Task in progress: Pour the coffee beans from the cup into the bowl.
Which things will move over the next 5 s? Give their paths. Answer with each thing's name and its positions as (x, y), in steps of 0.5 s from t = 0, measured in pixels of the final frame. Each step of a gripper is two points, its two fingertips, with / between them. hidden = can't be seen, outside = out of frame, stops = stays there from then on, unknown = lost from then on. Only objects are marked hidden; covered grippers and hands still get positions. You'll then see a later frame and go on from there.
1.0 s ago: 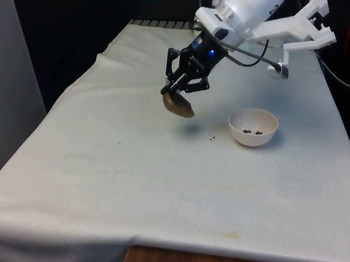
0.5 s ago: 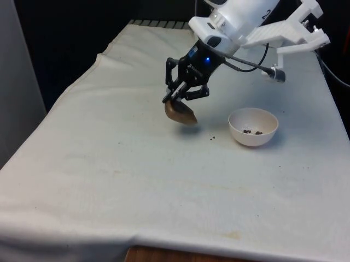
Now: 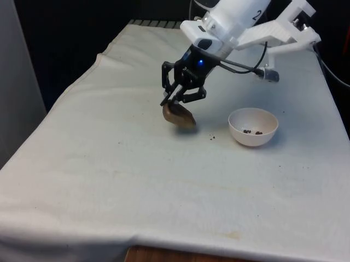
brown wooden cup: (179, 115) (172, 105) (167, 101) (166, 101) (168, 102) (172, 105) (177, 109) (177, 110) (173, 112) (171, 117) (170, 120)
black robot gripper: (161, 105)/(171, 104) (154, 96)/(163, 95) (149, 92)/(158, 92) (148, 93)/(156, 93) (150, 96)/(159, 96) (155, 99)/(162, 99) (160, 103)/(167, 103) (161, 105)/(167, 104) (159, 106)/(165, 105) (157, 109)/(165, 109) (156, 109)/(166, 110)

